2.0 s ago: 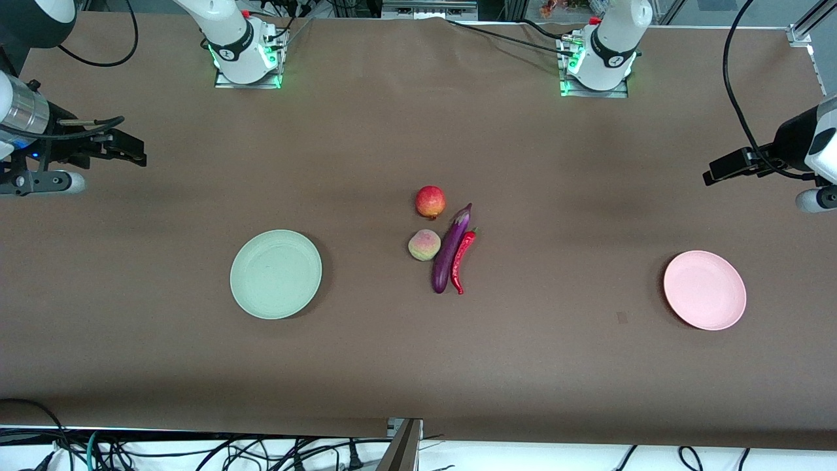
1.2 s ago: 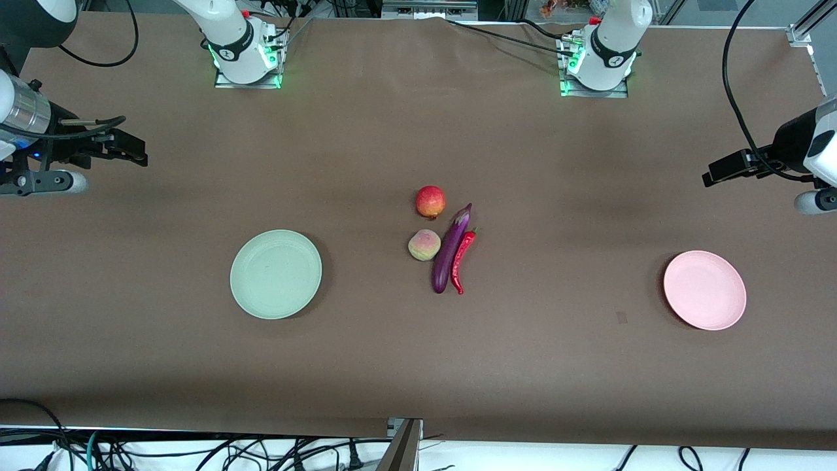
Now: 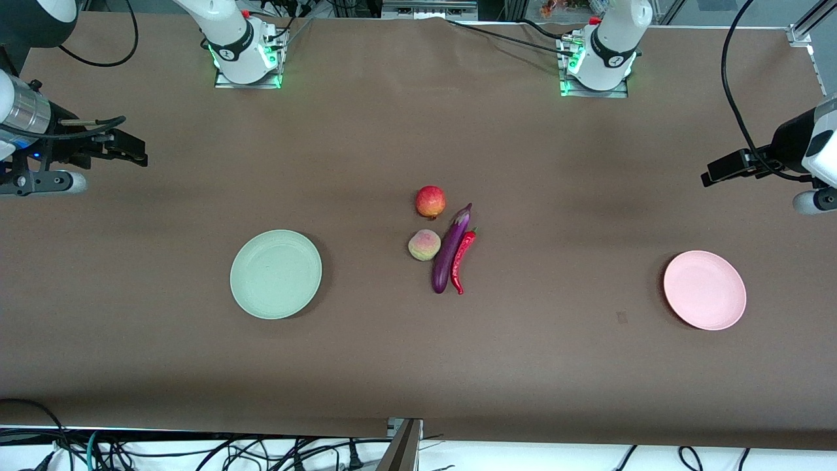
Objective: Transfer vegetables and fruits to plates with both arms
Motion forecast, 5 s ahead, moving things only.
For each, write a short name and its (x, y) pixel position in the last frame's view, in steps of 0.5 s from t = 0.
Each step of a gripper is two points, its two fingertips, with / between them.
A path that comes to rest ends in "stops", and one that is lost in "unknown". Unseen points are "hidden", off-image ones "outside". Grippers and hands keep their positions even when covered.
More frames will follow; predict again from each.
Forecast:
robot's right gripper: (92, 164)/(144, 162) (92, 164)/(144, 162) (93, 164)/(145, 162) (94, 164)/(146, 162) (93, 164)/(145, 162) (93, 166)/(145, 164) (103, 180)/(153, 177) (121, 191)/(168, 189) (209, 206)/(253, 206) (329, 206)/(368, 213) (393, 198)/(428, 208)

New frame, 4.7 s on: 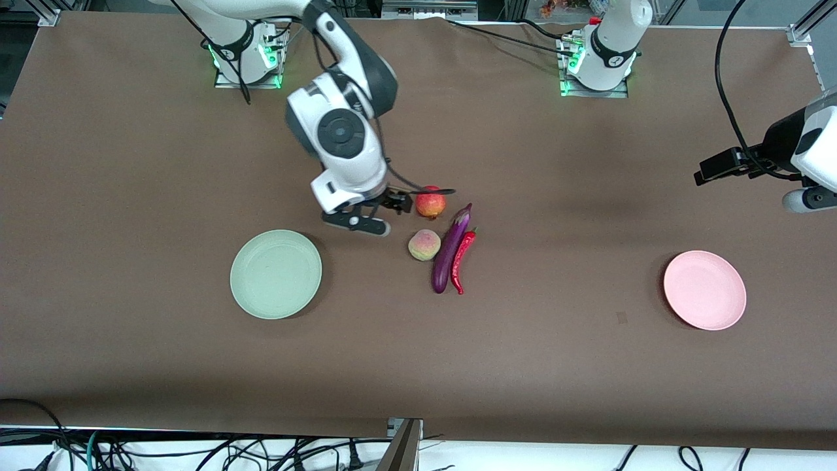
red pomegranate: (430, 201) (430, 201) (430, 201) (430, 201) (430, 201) (430, 201) (431, 201) (415, 202) (343, 224) (265, 250) (261, 259)
robot's left gripper: (697, 179)/(745, 173) (698, 180)/(746, 173) (698, 180)/(746, 173) (698, 180)/(746, 173) (698, 180)/(746, 173) (698, 180)/(746, 173) (698, 180)/(746, 173) (675, 176)/(725, 172) (653, 197)/(698, 194) (569, 207)/(613, 209) (479, 256)/(515, 254)
robot's right gripper: (362, 202)/(399, 211) (401, 200)/(435, 209) (410, 201)/(443, 209) (411, 202)/(444, 209) (413, 204)/(446, 210) (416, 205)/(448, 211) (419, 208)/(446, 213) (409, 198)/(439, 204) (316, 230)/(349, 234) (239, 260)/(272, 264) (234, 272)/(264, 278)

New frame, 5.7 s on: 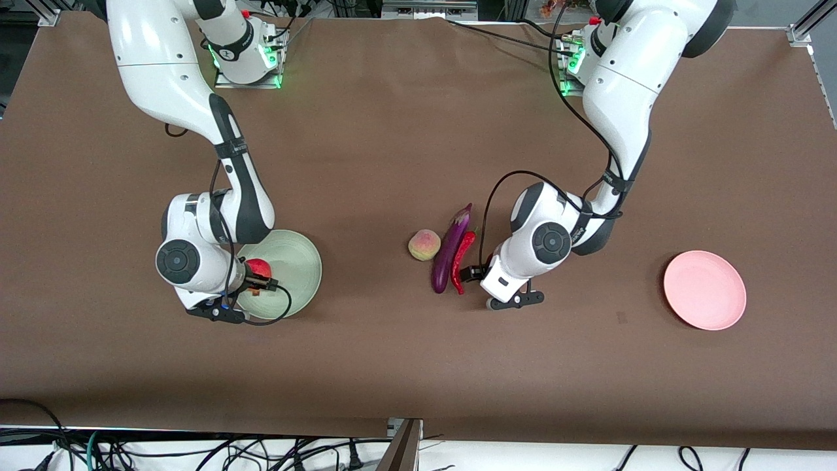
red chili pepper: (460, 260) (460, 260) (460, 260) hidden (471, 260) (486, 263) (556, 267) (667, 264) (711, 264) (697, 271) hidden
robot's left gripper: (468, 277)/(500, 273) (455, 271)/(487, 265) (452, 270)/(482, 264) (465, 272)/(475, 270) (465, 275)/(479, 272) (474, 279)/(480, 278) (526, 286)/(532, 286) (662, 272)/(668, 275) (701, 277)/(707, 280) (684, 277)/(702, 287) (657, 277)/(688, 293)
robot's right gripper: (239, 279)/(268, 285) (236, 283)/(271, 289) (233, 290)/(270, 292) (296, 271)/(334, 274) (360, 248)/(396, 254) (381, 241)/(416, 249) (391, 241)/(425, 249) (399, 248)/(432, 255) (401, 249)/(433, 256) stops

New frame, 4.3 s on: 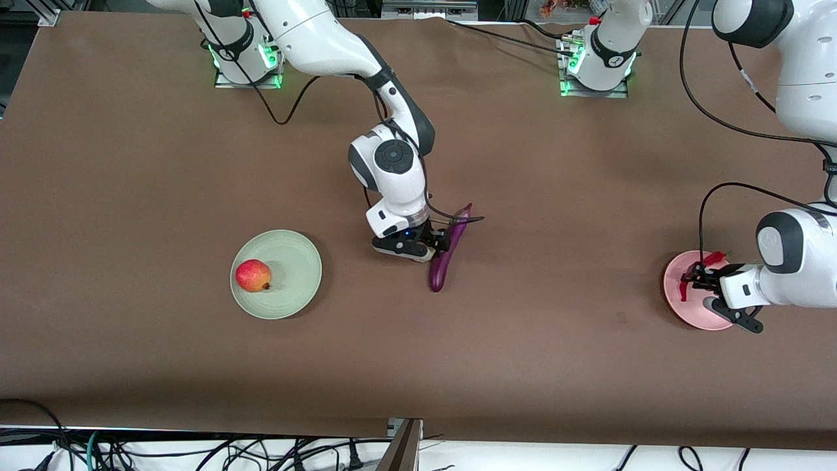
pink-green peach: (421, 245) (420, 245) (420, 245) hidden hidden hidden hidden (285, 271) stops
purple eggplant: (450, 250) (450, 250) (450, 250) (450, 250) (450, 250) (451, 250) (476, 259) (502, 268) (583, 276) (668, 276) (705, 282)
robot's left gripper: (685, 278)/(695, 283) (682, 278)/(712, 295) (597, 266)/(629, 277) (500, 246)/(535, 253) (427, 241)/(460, 243) (436, 253)/(469, 254) (436, 250)/(461, 253) (476, 275)/(489, 277) (568, 285)/(570, 286) (654, 279)/(656, 280) (700, 283)/(702, 285)
robot's right gripper: (405, 247)/(438, 254) (406, 245)/(439, 252) (407, 249)/(434, 254) (370, 258)/(399, 261) (283, 274)/(314, 274) (269, 274)/(299, 275) (268, 277)/(304, 278) (222, 262)/(264, 257) (156, 208)/(203, 202) (87, 168)/(140, 164) (103, 150)/(155, 144)

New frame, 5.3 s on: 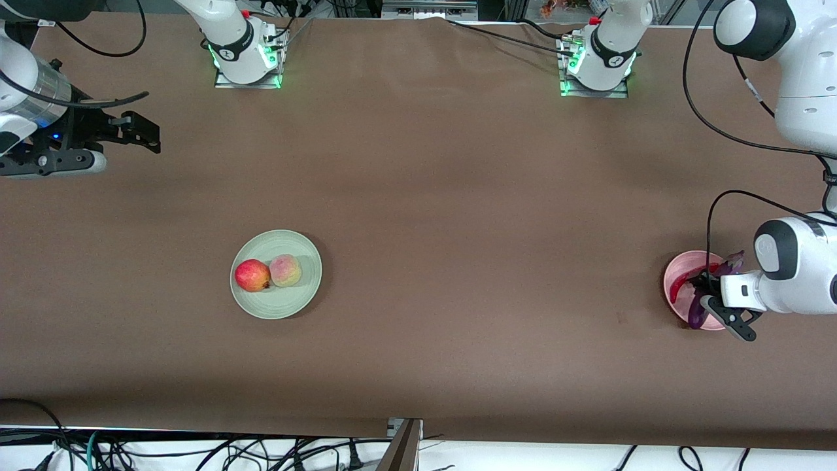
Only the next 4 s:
robot's left gripper: (695, 292)/(697, 294) (693, 292)/(706, 304) (707, 268)/(732, 293) (745, 244)/(782, 269) (725, 214)/(772, 231) (716, 190)/(766, 194) (705, 163)/(757, 163) (706, 152)/(756, 152) (693, 158)/(745, 159)

